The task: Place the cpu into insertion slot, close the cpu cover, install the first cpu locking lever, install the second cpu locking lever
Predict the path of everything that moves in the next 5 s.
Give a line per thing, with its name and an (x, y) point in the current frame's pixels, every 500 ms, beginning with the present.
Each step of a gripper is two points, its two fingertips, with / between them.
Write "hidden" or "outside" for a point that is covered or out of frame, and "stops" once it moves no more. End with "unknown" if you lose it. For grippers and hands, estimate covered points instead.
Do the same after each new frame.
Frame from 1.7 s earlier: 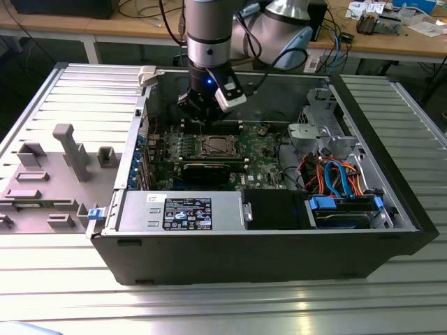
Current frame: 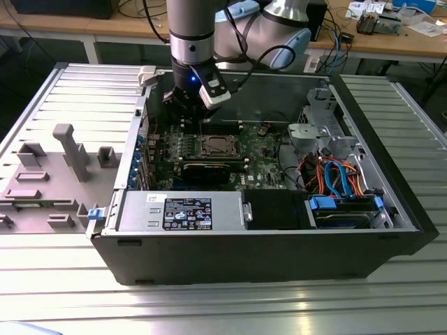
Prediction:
metal CPU locking lever: (200, 127) (200, 127) (200, 127) (200, 127) (200, 127) (200, 127) (200, 127) (200, 127) (200, 127) (205, 127) (212, 128)
gripper: (195, 131)/(195, 131) (195, 130)/(195, 130) (195, 130)/(195, 130) (195, 130)/(195, 130) (194, 129)/(194, 129) (194, 128)/(194, 128) (194, 127)/(194, 127) (194, 125)/(194, 125) (194, 123)/(194, 123) (195, 122)/(195, 122) (200, 122)/(200, 122)

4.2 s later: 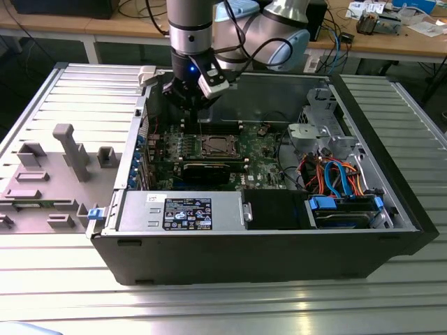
metal CPU locking lever: (200, 127) (207, 128) (214, 128) stops
gripper: (194, 122)/(194, 122) (197, 122)/(196, 122) (202, 122)/(202, 122) (206, 122)/(205, 122) (207, 122)/(207, 122) (209, 123)/(209, 123) (210, 124)/(210, 124) (212, 124)/(212, 124) (213, 124)/(213, 124) (215, 124)/(215, 124) (217, 124)/(217, 124)

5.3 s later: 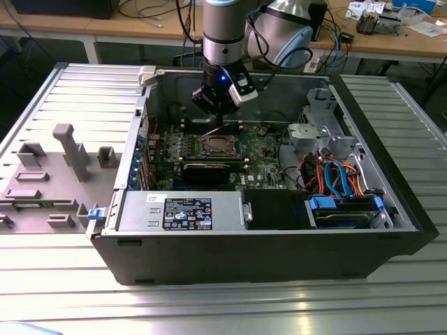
gripper: (218, 125)/(218, 125) (219, 125)/(218, 125) (219, 126)/(218, 126) (220, 127)/(220, 127) (221, 128)/(221, 128) (222, 129)/(222, 129) (223, 131)/(223, 131) stops

